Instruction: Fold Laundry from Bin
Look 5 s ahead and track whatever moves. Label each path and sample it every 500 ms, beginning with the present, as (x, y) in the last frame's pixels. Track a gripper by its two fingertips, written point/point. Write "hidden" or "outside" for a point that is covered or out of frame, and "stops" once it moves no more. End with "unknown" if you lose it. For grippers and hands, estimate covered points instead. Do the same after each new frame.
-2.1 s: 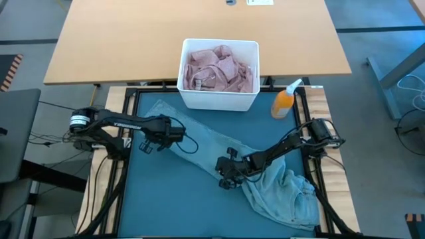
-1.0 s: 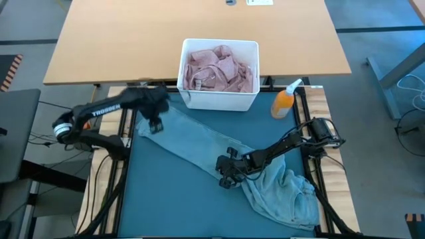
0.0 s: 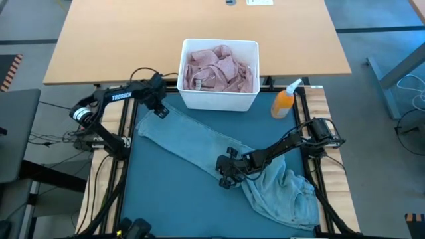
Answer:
robot's left gripper: (156, 107)/(160, 110) (160, 107)/(164, 110) (162, 105)/(162, 105) (158, 101)/(159, 102) (147, 99)/(150, 103) (149, 94)/(153, 99) (155, 99)/(158, 103) (144, 121)/(146, 126) (141, 123)/(140, 129) (138, 129)/(137, 134) (136, 124)/(136, 124)

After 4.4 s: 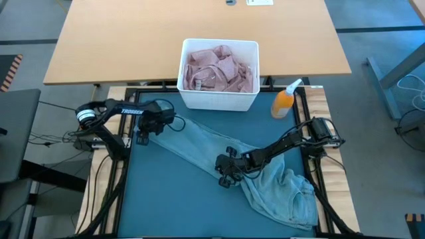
light blue jeans: (236, 163) (236, 163) (236, 163) (236, 163) (236, 163) (236, 163) (236, 163) (229, 161) stops
robot's left gripper: (138, 128)/(137, 134) (137, 126)/(137, 126) (130, 127)/(129, 127) (126, 118)/(124, 123) (133, 115)/(133, 120) (170, 134)/(171, 136) (165, 129)/(165, 130) (158, 118)/(159, 118) (162, 121)/(162, 121) (160, 121)/(160, 122) (154, 98)/(159, 104)
robot's right gripper: (217, 171)/(218, 168) (217, 171)/(217, 168) (214, 173)/(214, 171) (216, 162)/(217, 159) (228, 151)/(229, 148) (230, 148)/(231, 145) (234, 145)/(235, 144) (225, 149)/(225, 148) (223, 151)/(223, 150) (223, 157)/(223, 156) (223, 161)/(223, 161)

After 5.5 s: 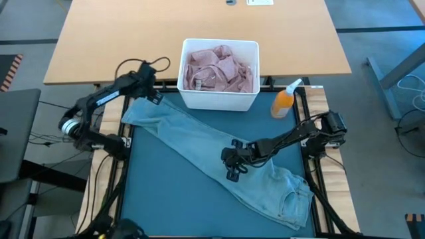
robot's left gripper: (146, 90)/(152, 94) (145, 92)/(151, 96) (148, 99)/(153, 103) (151, 101)/(151, 101) (152, 87)/(152, 87) (144, 80)/(149, 84) (165, 91)/(170, 95) (198, 138)/(197, 145) (223, 181)/(219, 189) (220, 174)/(217, 181) (215, 174)/(213, 177)
robot's right gripper: (223, 165)/(223, 164) (223, 165)/(223, 164) (224, 168)/(224, 167) (224, 169)/(224, 168) (223, 166)/(223, 166) (223, 164)/(223, 164) (239, 182)/(238, 181) (282, 208)/(281, 207) (295, 212)/(291, 203) (298, 215)/(293, 203) (298, 215)/(293, 203)

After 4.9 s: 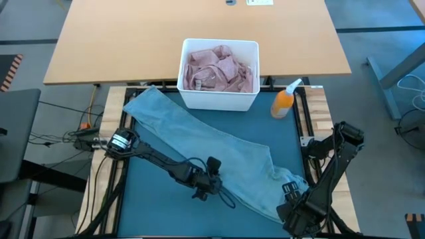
light blue jeans: (226, 160) (219, 159) (219, 159) (219, 159) (219, 159) (218, 159) (218, 159) (218, 158) (219, 159) (220, 162) (221, 165)
robot's left gripper: (219, 173)/(216, 179) (202, 172)/(202, 172) (201, 172)/(201, 172) (201, 172)/(201, 172) (201, 173)/(201, 173) (201, 173)/(201, 173) (201, 173)/(201, 173) (201, 173)/(201, 173) (202, 174)/(202, 174) (210, 183)/(210, 183) (206, 183)/(204, 186)
robot's right gripper: (297, 215)/(292, 203) (303, 218)/(295, 208) (293, 216)/(285, 208) (299, 219)/(291, 210) (291, 216)/(284, 207) (287, 209)/(281, 200) (289, 210)/(284, 201) (280, 201)/(279, 200) (287, 205)/(287, 204) (296, 203)/(295, 202) (299, 200)/(298, 199)

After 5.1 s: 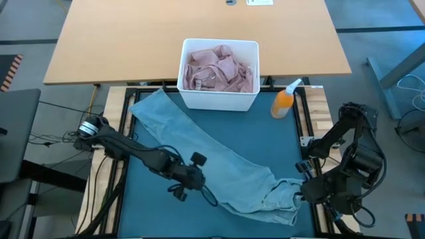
light blue jeans: (221, 166) (222, 169) (223, 170) (224, 172) (224, 174) (213, 175) (209, 173) (205, 171) (202, 167) (199, 163) (196, 159)
robot's left gripper: (204, 178)/(202, 181) (218, 165)/(218, 166) (238, 179)/(238, 179) (250, 194)/(250, 194) (249, 192)/(249, 192) (205, 163)/(205, 163) (176, 130)/(176, 130) (164, 118)/(164, 118) (163, 118)/(163, 118) (162, 118)/(162, 118) (171, 135)/(171, 135)
robot's right gripper: (299, 200)/(298, 198) (298, 206)/(297, 204) (292, 185)/(291, 184) (282, 166)/(282, 165) (277, 159)/(276, 157) (248, 162)/(247, 161) (208, 145)/(207, 144) (183, 130)/(182, 129) (171, 114)/(171, 113) (176, 113)/(173, 104) (210, 158)/(208, 151)

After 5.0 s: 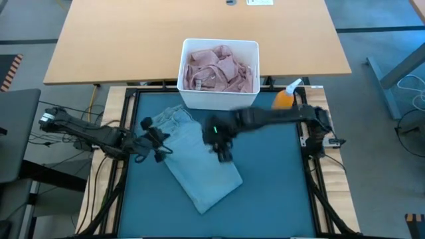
light blue jeans: (196, 159) (196, 159) (196, 159) (199, 160) (214, 171) (227, 183) (227, 183) (228, 181) (223, 176) (219, 177) (219, 177)
robot's left gripper: (171, 135)/(171, 135) (181, 137)/(181, 137) (184, 136)/(184, 136) (183, 136)/(183, 136) (185, 151)/(185, 151) (194, 151)/(194, 151) (191, 138)/(191, 139) (188, 153)/(188, 153) (171, 180)/(171, 180) (166, 183)/(166, 183) (171, 165)/(171, 165)
robot's right gripper: (210, 158)/(208, 151) (219, 200)/(218, 199) (235, 195)/(232, 185) (232, 184)/(230, 179) (258, 203)/(256, 202) (274, 212)/(271, 207) (261, 210)/(261, 202) (268, 191)/(268, 189) (259, 156)/(259, 155) (244, 137)/(244, 137) (243, 173)/(243, 173)

